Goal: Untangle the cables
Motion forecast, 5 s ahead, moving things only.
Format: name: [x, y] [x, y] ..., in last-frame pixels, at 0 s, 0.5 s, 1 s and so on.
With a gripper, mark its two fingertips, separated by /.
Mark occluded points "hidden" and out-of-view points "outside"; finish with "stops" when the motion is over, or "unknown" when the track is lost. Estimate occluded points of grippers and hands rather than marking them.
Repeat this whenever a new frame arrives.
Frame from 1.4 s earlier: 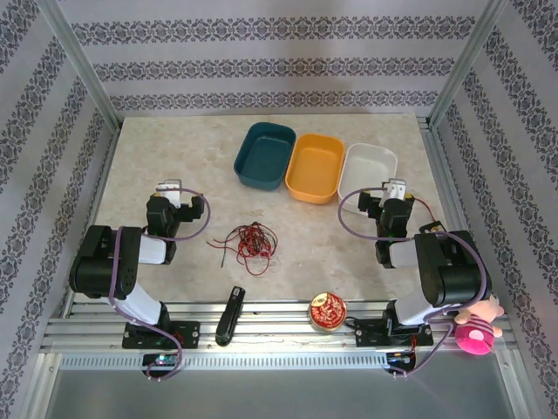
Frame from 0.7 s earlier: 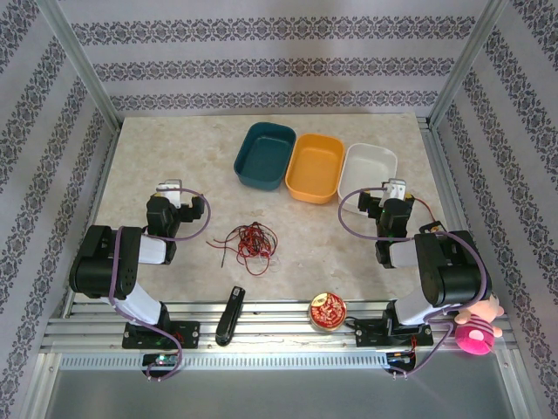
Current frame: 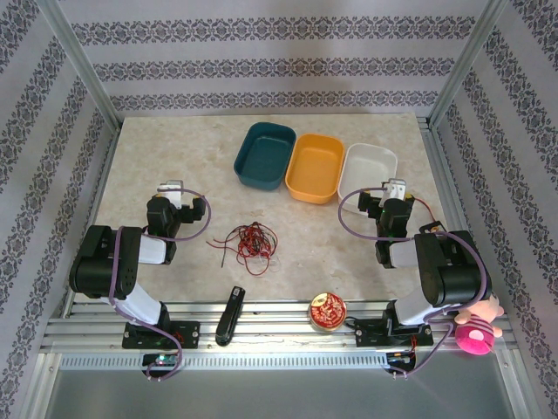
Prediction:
red cable: [251, 237] [251, 237] [251, 237] [251, 237] [251, 237] [251, 237] [253, 236] [255, 235] [263, 228] [272, 218] [277, 199]
red cable: [254, 240] [254, 240] [254, 240] [254, 240] [254, 240] [254, 240] [254, 240] [255, 239] [261, 236] [268, 233] [271, 232]
red cable: [247, 248] [247, 248] [247, 248] [247, 248] [247, 248] [247, 248] [247, 248] [247, 248] [251, 247] [257, 246] [258, 251]
red cable: [252, 247] [252, 247] [252, 247] [252, 247] [252, 247] [252, 247] [252, 247] [253, 246] [257, 242] [262, 238] [263, 241]
black cable: [252, 240] [252, 240] [252, 240] [252, 240] [252, 240] [252, 240] [253, 240] [253, 239] [258, 235] [264, 232] [267, 230]
white cable: [265, 257] [265, 257] [265, 257] [265, 257] [265, 257] [265, 257] [265, 256] [265, 254] [272, 248] [279, 241] [282, 239]
robot's left gripper: [169, 194]/[197, 195] [161, 185]/[192, 186] [152, 173]/[183, 168] [197, 203]/[224, 201] [218, 242]/[240, 241] [230, 244]/[245, 243] [236, 241]/[248, 239] [238, 241]/[247, 240] [239, 238]/[243, 237] [241, 234]/[244, 233] [238, 226]/[245, 225]
robot's right gripper: [370, 189]/[400, 193] [370, 189]/[400, 193] [399, 155]/[435, 166] [338, 183]/[369, 187] [294, 221]/[311, 220] [272, 234]/[282, 233] [270, 235]/[277, 234] [274, 235]/[277, 235] [283, 218]/[283, 218] [285, 206]/[285, 206] [285, 189]/[285, 189]

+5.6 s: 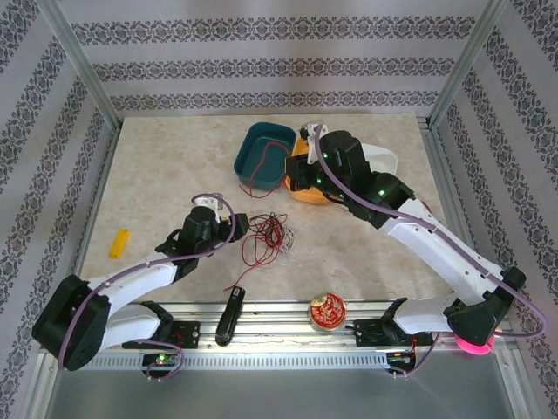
red cable: [265, 171] [331, 142] [382, 177] [373, 182] [364, 186] [362, 190] stops
robot's left gripper: [227, 219]/[245, 217] [212, 221]/[239, 218] [211, 223]/[238, 220] [211, 226]/[237, 222] [211, 227]/[238, 223] [211, 227]/[238, 224] [211, 228]/[238, 224] [214, 229]/[241, 226] [223, 230]/[249, 226] stops
robot's right gripper: [288, 161]/[288, 161] [350, 137]/[350, 137] [405, 167]/[405, 167] [394, 170]/[394, 170] [381, 179]/[381, 179] [379, 176]/[384, 179] [379, 177]/[384, 180] [334, 178]/[341, 180] [294, 211]/[301, 212] [284, 214]/[291, 216] [282, 215]/[288, 217]

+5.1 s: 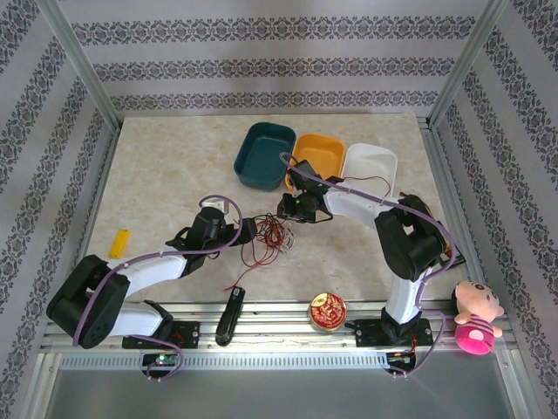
red cable: [273, 231] [274, 229] [276, 226] [277, 219] [278, 211] [277, 200] [278, 193] [280, 183] [282, 171] [285, 164] [282, 154]
red cable: [258, 252] [258, 252] [258, 252] [258, 251] [259, 250] [259, 249] [259, 248] [259, 248] [261, 245] [264, 242] [265, 239]
black cable: [268, 228] [268, 227] [268, 226] [269, 222] [271, 217] [272, 218] [271, 221] [273, 225] [281, 229] [284, 229] [288, 228]
white cable: [283, 239] [284, 238] [285, 237] [288, 232] [289, 221] [289, 213] [289, 214] [291, 214] [292, 211] stops
robot's left gripper: [227, 228]/[253, 224] [227, 228]/[253, 224] [230, 229]/[253, 226] [237, 229]/[255, 227] [243, 229]/[257, 228] [236, 222]/[251, 224] [228, 233]/[244, 235] [234, 243]/[244, 244] [245, 247]/[249, 247] [257, 237]/[259, 237] [258, 232]/[261, 232]
robot's right gripper: [281, 216]/[288, 217] [282, 217]/[285, 218] [283, 211]/[283, 211] [285, 197]/[285, 197] [284, 185]/[284, 185] [290, 173]/[290, 173] [285, 175]/[285, 175] [287, 151]/[287, 151] [285, 136]/[285, 136] [286, 131]/[286, 131] [292, 122]/[292, 122]

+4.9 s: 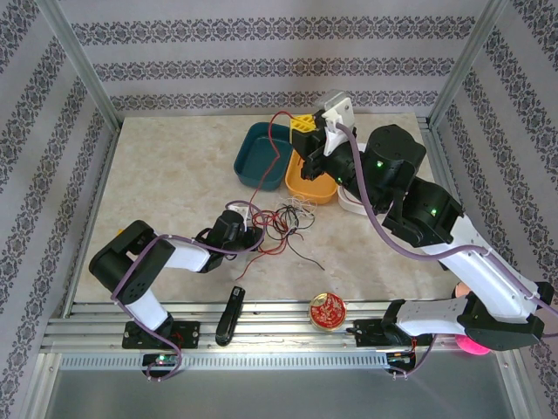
red cable: [279, 155] [296, 151] [361, 157] [392, 173] [391, 171] [390, 170] [389, 168] [374, 181] [365, 184] stops
robot's left gripper: [260, 233]/[262, 233] [244, 220]/[257, 221] [218, 217]/[242, 217] [206, 219]/[236, 219] [203, 220]/[233, 220] [202, 221]/[232, 221] stops
robot's right gripper: [292, 123]/[292, 123] [311, 113]/[311, 113] [388, 111]/[388, 111] [409, 128]/[409, 128] [410, 118]/[410, 118] [423, 113]/[423, 113] [407, 122]/[407, 122] [387, 143]/[387, 143] [370, 156]/[370, 156] [363, 161]/[363, 161] [358, 165]/[365, 166]

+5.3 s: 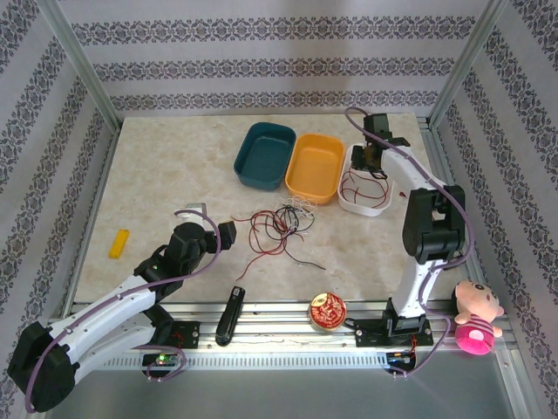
red cable: [265, 239] [265, 239] [265, 239] [265, 239] [265, 239] [266, 236] [264, 222] [265, 212] [267, 208] [269, 204] [270, 201]
robot's left gripper: [199, 224]/[229, 223] [203, 228]/[233, 228] [234, 241]/[253, 246] [247, 262]/[254, 266] [248, 262]/[252, 264] [249, 257]/[249, 257] [235, 225]/[235, 225] [243, 208]/[243, 208] [245, 200]/[245, 200] [246, 199]/[246, 199] [242, 197]/[242, 197]
robot's right gripper: [359, 162]/[367, 164] [336, 165]/[345, 166] [325, 193]/[347, 196] [331, 188]/[363, 194] [334, 186]/[366, 193] [333, 187]/[365, 193] [313, 191]/[343, 194] [284, 199]/[304, 194] [282, 209]/[299, 201] [278, 205]/[290, 200] [285, 194]/[285, 194]

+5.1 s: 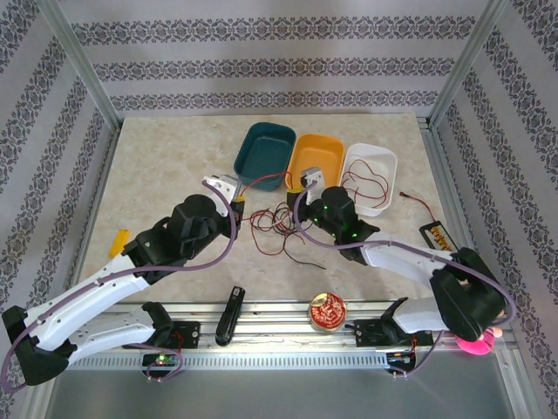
red cable: [270, 200] [288, 192] [311, 182] [326, 177] [343, 174] [371, 165] [373, 168] [368, 172] [366, 174] [366, 177] [365, 181]
robot's left gripper: [241, 199]/[241, 199] [256, 208]/[256, 208] [260, 207]/[282, 217] [230, 201]/[262, 209] [222, 201]/[255, 207] [215, 203]/[248, 208] stops
robot's right gripper: [287, 191]/[287, 191] [303, 183]/[303, 183] [333, 169]/[333, 169] [352, 162]/[352, 162] [366, 161]/[366, 161] [401, 156]/[401, 156] [403, 162]/[403, 162] [392, 166]/[392, 166] [388, 172]/[388, 172] [383, 175]/[392, 177] [386, 176]/[396, 178]

